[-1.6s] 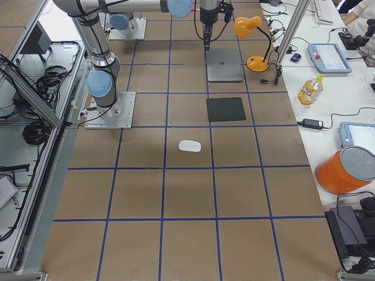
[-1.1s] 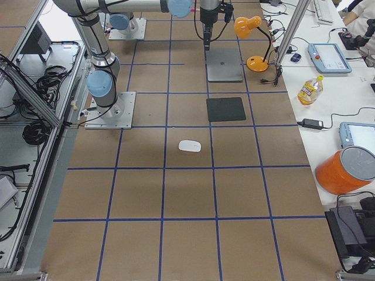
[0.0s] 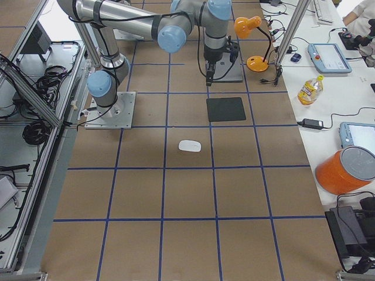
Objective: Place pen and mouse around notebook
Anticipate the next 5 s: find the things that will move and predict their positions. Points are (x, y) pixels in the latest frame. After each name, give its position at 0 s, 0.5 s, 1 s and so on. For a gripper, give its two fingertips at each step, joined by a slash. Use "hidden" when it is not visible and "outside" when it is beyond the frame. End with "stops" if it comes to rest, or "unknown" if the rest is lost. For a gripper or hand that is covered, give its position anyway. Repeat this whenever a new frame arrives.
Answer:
white computer mouse: (190, 146) (190, 146) (190, 146) (190, 146) (190, 146) (190, 146) (197, 143) (209, 127) (222, 111) (228, 104) (226, 106)
pink pen: hidden hidden (192, 10) (192, 10) (192, 10) (192, 10) (192, 10) (192, 9) (192, 8) (195, 9) (200, 13)
right gripper: (209, 86)/(209, 81) (202, 114)/(202, 107) (195, 142)/(195, 132) (192, 155)/(192, 144) (191, 154)/(191, 143) (190, 153)/(191, 142) (197, 149)/(197, 139) (210, 133)/(210, 123) (223, 116)/(222, 107) (229, 109)/(228, 100) (228, 111)/(227, 102)
left gripper: outside outside outside outside outside (193, 12)/(193, 8) (194, 12)/(194, 9) (194, 11)/(194, 8) (195, 9)/(195, 7) (198, 10)/(197, 8) (203, 13)/(202, 11)

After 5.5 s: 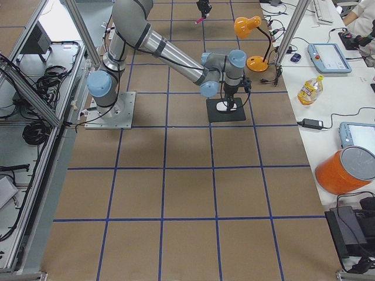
pink pen: (202, 19) hidden hidden (196, 56) (195, 60) stops
right gripper: (230, 111)/(229, 101) (222, 88)/(223, 82) (213, 65)/(213, 60) (205, 47)/(205, 43) stops
left gripper: (205, 18)/(203, 16) outside outside (197, 54)/(194, 54) (197, 57)/(194, 57) (198, 58)/(193, 58) (199, 59)/(192, 59) outside outside outside outside

